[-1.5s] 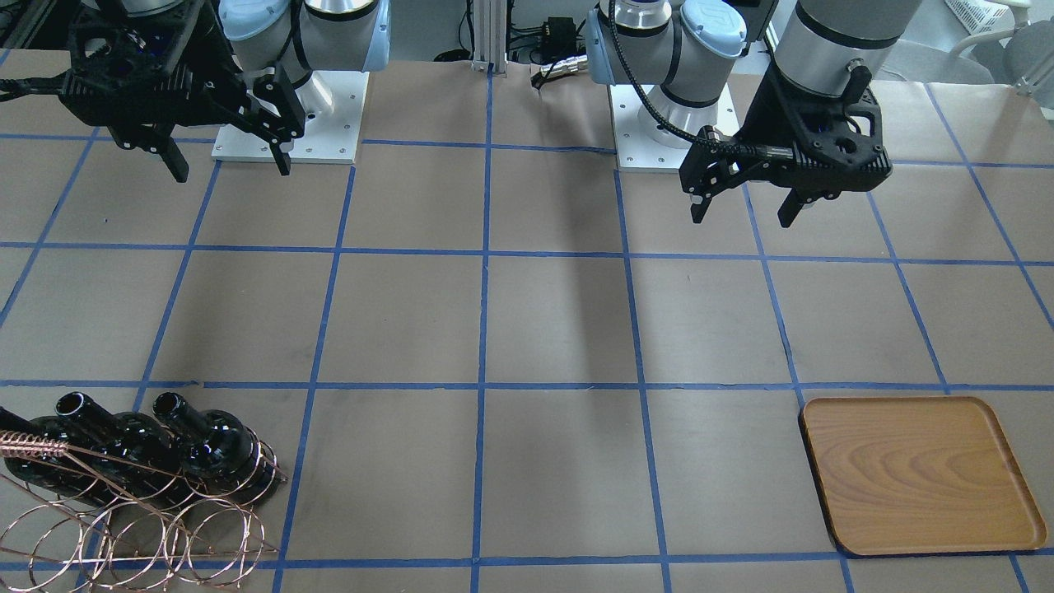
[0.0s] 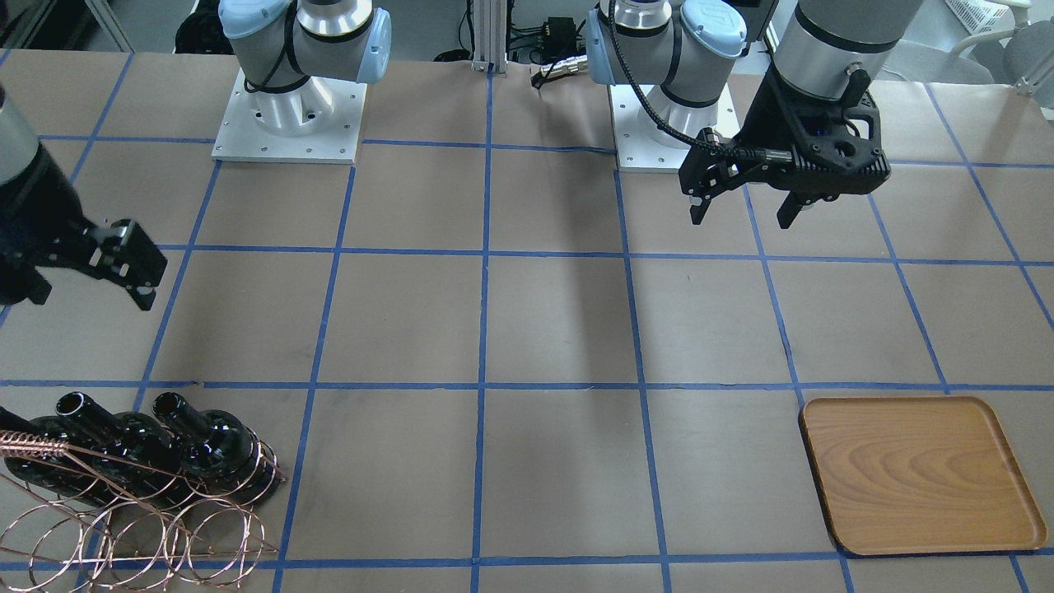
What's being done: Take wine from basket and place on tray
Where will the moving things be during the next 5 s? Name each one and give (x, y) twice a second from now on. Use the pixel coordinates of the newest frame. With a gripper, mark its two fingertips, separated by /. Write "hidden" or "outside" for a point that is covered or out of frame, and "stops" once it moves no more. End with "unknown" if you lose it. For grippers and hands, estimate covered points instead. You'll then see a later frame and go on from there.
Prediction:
dark wine bottle: (132, 450) (132, 450) (132, 450) (132, 450) (133, 446) (155, 397) (176, 347) (242, 320) (343, 312) (445, 304) (507, 300)
robot's left gripper: (777, 224)/(697, 221) (777, 224)/(697, 221) (777, 224)/(697, 222) (777, 224)/(697, 222) (777, 225)/(697, 222) (776, 227)/(697, 224) (776, 227)/(696, 224) (776, 227)/(697, 224) (790, 228)/(711, 227) (840, 238)/(762, 236) (895, 249)/(814, 243)
robot's right gripper: (145, 308)/(46, 303) (114, 410)/(16, 408) (127, 420)/(45, 420) (129, 422)/(63, 421) (103, 423)/(70, 423) (48, 379)/(10, 378) (78, 292)/(42, 288) (254, 277)/(225, 272) (418, 291)/(392, 285) (504, 266)/(480, 258) (518, 259)/(495, 251)

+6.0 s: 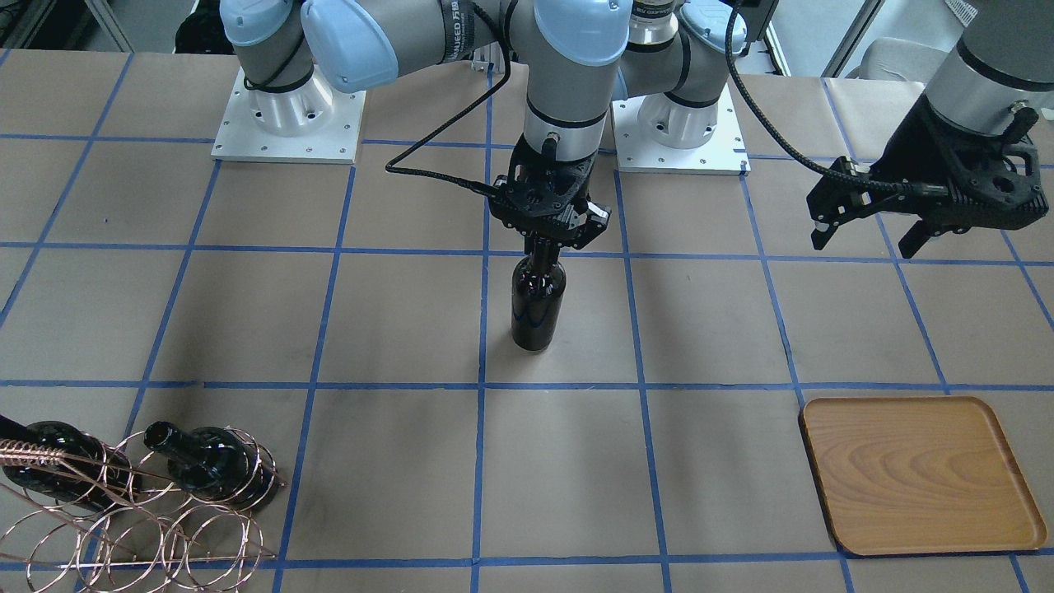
robot's left gripper: (899, 252)/(818, 245) (898, 250)/(817, 243) (888, 253)/(808, 245) (783, 242)/(702, 232) (658, 215)/(579, 207) (602, 228)/(528, 220) (584, 254)/(515, 244) (576, 260)/(515, 251) (571, 261)/(516, 254) (551, 257)/(527, 253) (566, 260)/(542, 256)
robot's right gripper: (551, 260)/(527, 252) (572, 254)/(505, 233) (495, 228)/(419, 211) (327, 208)/(238, 198) (280, 199)/(184, 190) (300, 203)/(203, 197) (323, 198)/(228, 193) (326, 197)/(231, 193) (323, 198)/(229, 193) (294, 199)/(195, 191) (266, 195)/(167, 184)

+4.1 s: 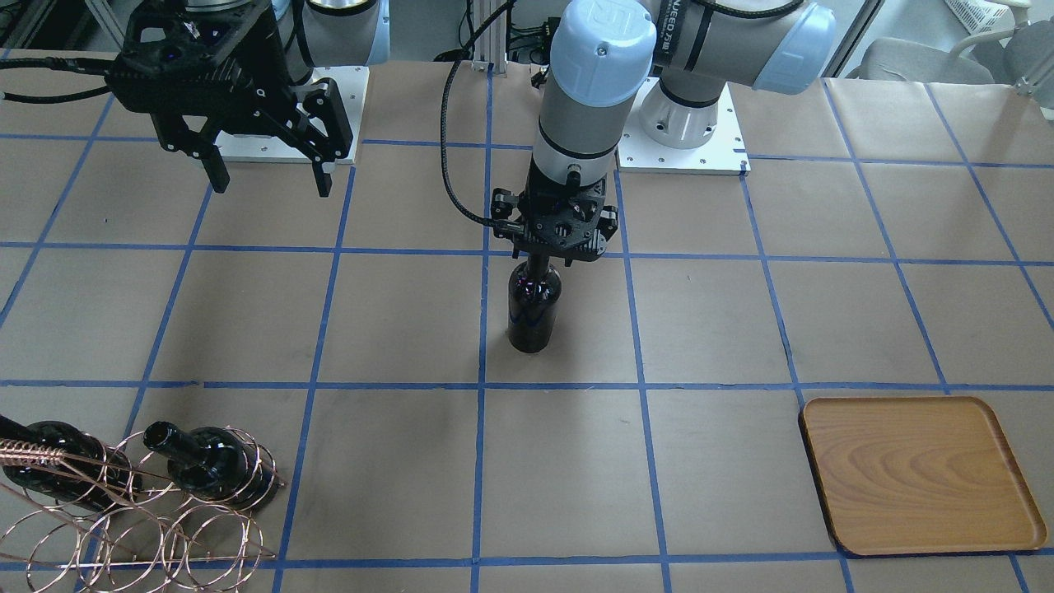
dark wine bottle: (534, 300) (544, 307) (560, 315) (699, 362) (839, 410) (932, 444) (963, 458) (966, 461) stops
robot's left gripper: (568, 261)/(516, 253) (551, 256)/(527, 253) (576, 263)/(551, 258) (720, 304)/(691, 298) (899, 355)/(868, 350) (1013, 401)/(983, 394) (1042, 413)/(1014, 407) (1042, 414)/(1014, 408) outside/(1007, 397) outside/(975, 329) (906, 268)/(819, 266)
robot's right gripper: (322, 198)/(227, 194) (285, 198)/(185, 190) (268, 195)/(169, 184) (296, 187)/(199, 179) (316, 187)/(221, 181) (320, 196)/(228, 191) stops

